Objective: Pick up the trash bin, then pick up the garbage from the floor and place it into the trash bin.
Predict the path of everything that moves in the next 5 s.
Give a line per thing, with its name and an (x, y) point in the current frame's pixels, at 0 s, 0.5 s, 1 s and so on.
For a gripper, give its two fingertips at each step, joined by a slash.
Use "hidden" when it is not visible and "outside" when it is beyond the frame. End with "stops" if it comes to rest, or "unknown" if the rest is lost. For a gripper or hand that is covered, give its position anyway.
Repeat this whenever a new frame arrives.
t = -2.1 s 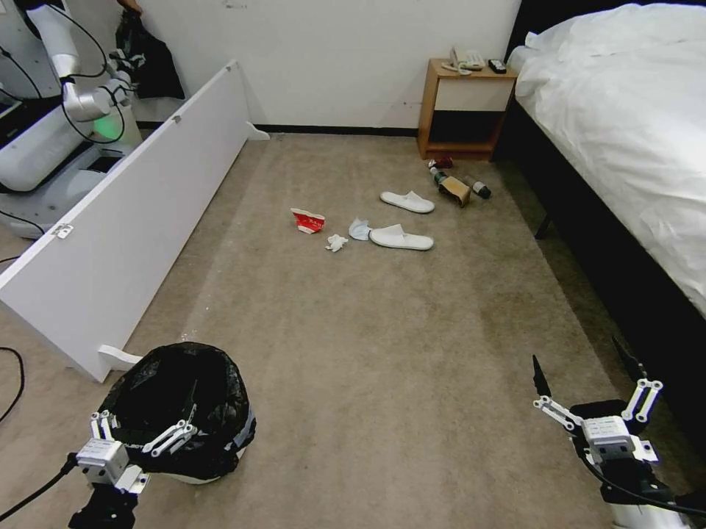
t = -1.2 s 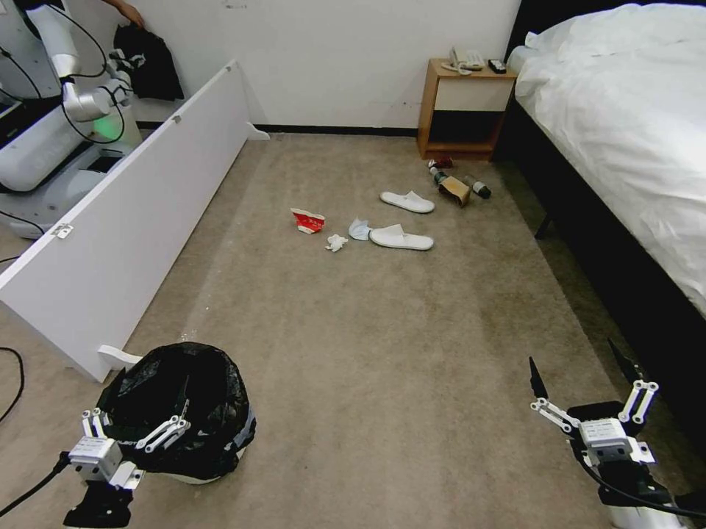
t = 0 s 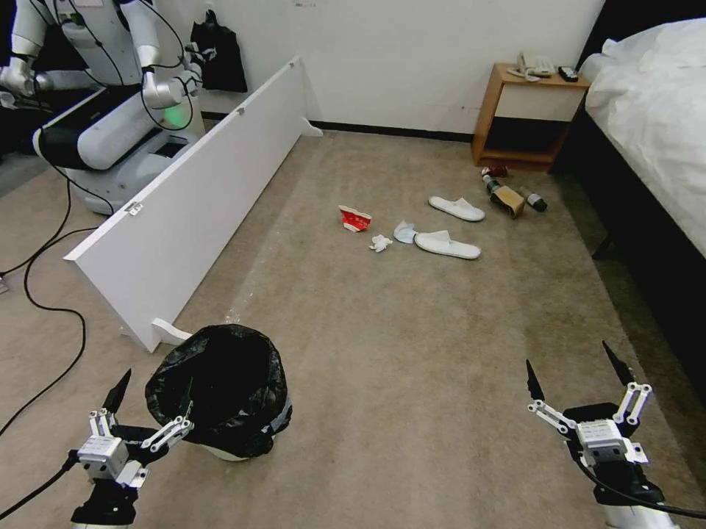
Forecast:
robot's left gripper: (129, 377)/(193, 384) (128, 361)/(191, 367) (133, 327)/(192, 332) (147, 332)/(199, 336) (136, 332)/(185, 340) (140, 346)/(186, 354) (141, 369)/(185, 376) (126, 379)/(171, 384) (132, 377)/(176, 382) (137, 372)/(181, 374) (143, 378)/(185, 379)
robot's right gripper: (606, 348)/(529, 365) (612, 346)/(534, 362) (612, 346)/(535, 361) (610, 349)/(534, 364) (616, 352)/(540, 365) (615, 354)/(541, 365) (611, 357)/(539, 368) (612, 359)/(540, 369) (609, 363)/(538, 372) stops

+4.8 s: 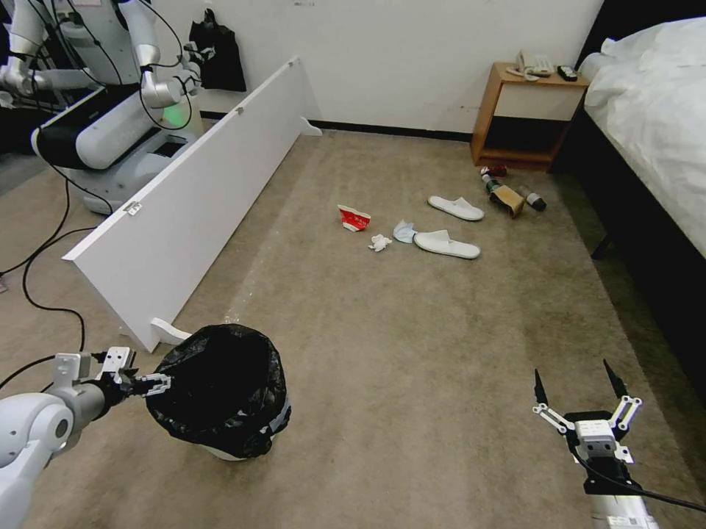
trash bin with black liner: (218, 391) (220, 393) (222, 395) (224, 398) (228, 402) (236, 403) (259, 393) (265, 395) (267, 383) (268, 371) (270, 364)
robot's left gripper: (135, 375)/(178, 376) (161, 375)/(201, 375) (180, 376)/(199, 376) (193, 383)/(199, 383) (192, 389)/(199, 389) (205, 382)/(208, 382) (215, 360)/(217, 360) (216, 366)/(218, 367) (217, 349)/(219, 349) (218, 338)/(220, 338) (215, 336)/(217, 336)
robot's right gripper: (606, 366)/(537, 374) (610, 368)/(541, 375) (611, 367)/(542, 374) (613, 368)/(544, 373) (617, 367)/(547, 372) (641, 366)/(567, 368) (646, 366)/(569, 367) (649, 367)/(572, 366) (654, 354)/(576, 355) (650, 337)/(573, 340) (640, 341)/(565, 343)

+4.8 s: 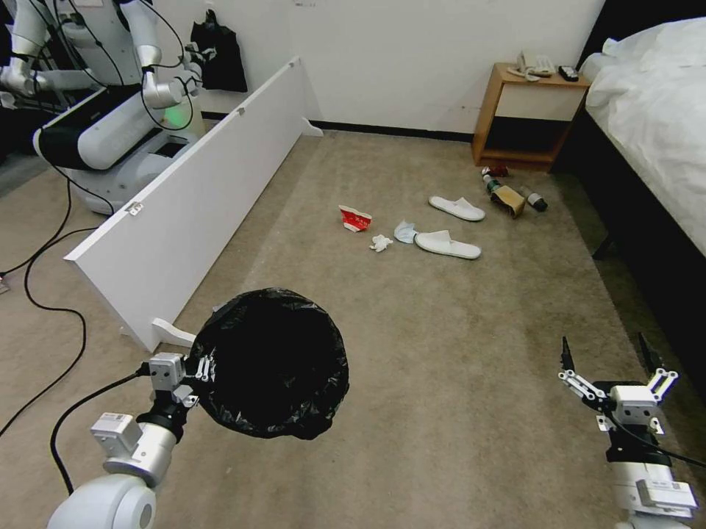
white slipper: (447, 246) (447, 246) (447, 246) (447, 246) (445, 246) (445, 246) (445, 249) (448, 258) (451, 267) (453, 274) (457, 283)
black plastic bag: (217, 56) (217, 56) (217, 56) (217, 56) (216, 57) (215, 57) (213, 59) (210, 61) (208, 63) stops

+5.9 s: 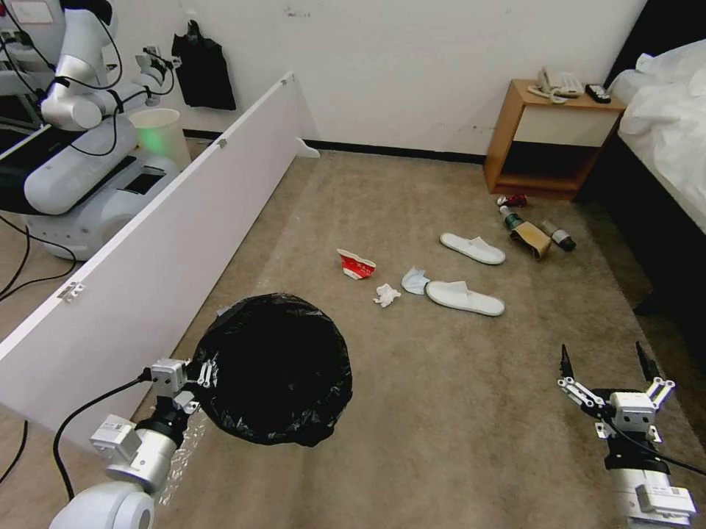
trash bin with black liner: (271, 370) (271, 370) (270, 370) (270, 370) (268, 369) (268, 371) (267, 373) (261, 376) (255, 380) stops
white slipper: (464, 299) (469, 313) (474, 330) (483, 354) (491, 377) (501, 406) (513, 436) (520, 456) stops
black plastic bag: (203, 72) (201, 74) (196, 77) (192, 83) (186, 88) (180, 94) (174, 101) stops
robot's left gripper: (218, 340)/(220, 340) (217, 340)/(219, 340) (217, 340)/(219, 340) (216, 340)/(218, 341) (214, 342)/(216, 342) (213, 343)/(215, 343) (213, 345)/(215, 345) (211, 351)/(214, 351) (199, 355)/(201, 355) (199, 353)/(202, 353) (206, 355)/(209, 355)
robot's right gripper: (639, 348)/(565, 349) (639, 349)/(565, 349) (638, 349)/(565, 350) (637, 349)/(564, 350) (638, 349)/(566, 349) (638, 348)/(566, 349) (635, 348)/(563, 350) (633, 352)/(563, 354) (620, 352)/(555, 356) (605, 367)/(545, 371) (587, 387)/(538, 400)

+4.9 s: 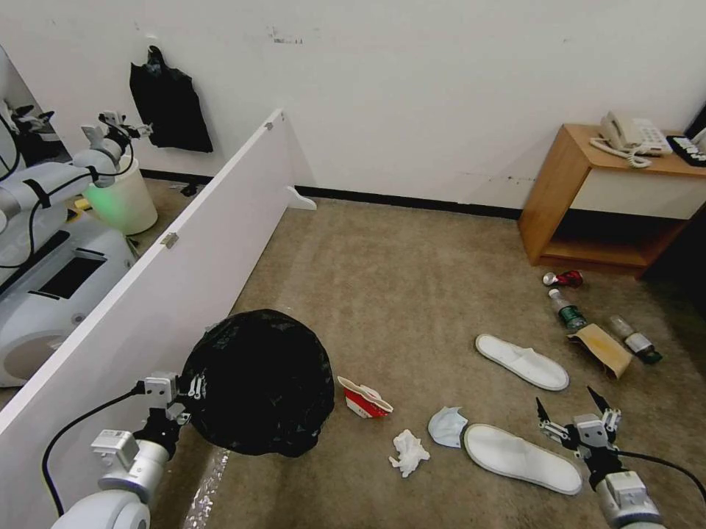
trash bin with black liner: (258, 382) (261, 382) (259, 380) (261, 379) (259, 377) (256, 376) (253, 375) (250, 375) stops
robot's right gripper: (589, 389)/(538, 400) (580, 384)/(537, 403) (583, 390)/(548, 416) (593, 407)/(560, 430) (548, 429)/(517, 448) (524, 436)/(495, 456) (521, 435)/(493, 454) (515, 436)/(488, 455) (500, 437)/(473, 456) (502, 439)/(479, 454) (499, 445)/(492, 449)

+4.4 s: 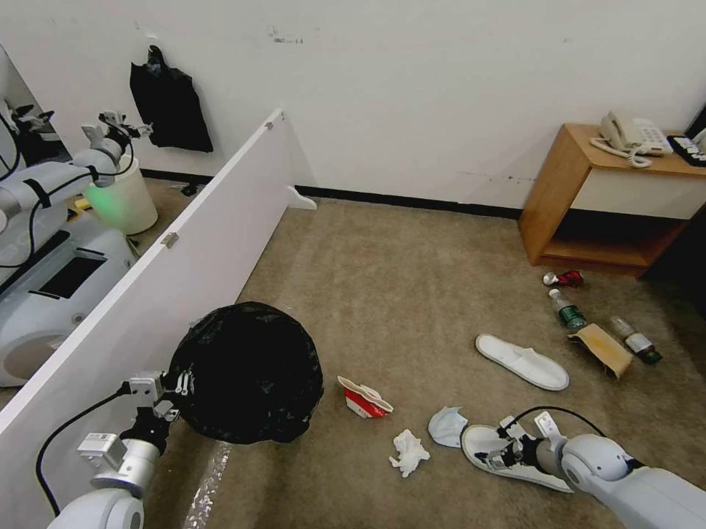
trash bin with black liner: (246, 373) (248, 371) (248, 371) (252, 373) (253, 375) (267, 381) (288, 389) (319, 405) (359, 421) (396, 419) (415, 411)
white slipper: (520, 458) (520, 458) (517, 457) (526, 449) (550, 413) (545, 356) (532, 298) (511, 243) (485, 214) (455, 228) (437, 248)
robot's left gripper: (192, 351)/(194, 351) (195, 349)/(197, 349) (195, 350)/(197, 350) (199, 350)/(201, 350) (202, 348)/(204, 348) (215, 347)/(218, 348) (240, 350)/(242, 350) (277, 358)/(279, 359) (312, 370)/(314, 371) (356, 362)/(358, 363) (374, 342)/(376, 343)
robot's right gripper: (502, 439)/(477, 456) (501, 444)/(492, 450) (489, 445)/(489, 445) (501, 433)/(501, 433) (525, 393)/(524, 393) (520, 333)/(519, 333) (513, 274)/(512, 274) (495, 215)/(494, 215) (485, 186)/(485, 186) (448, 212)/(448, 212) (426, 246)/(426, 246)

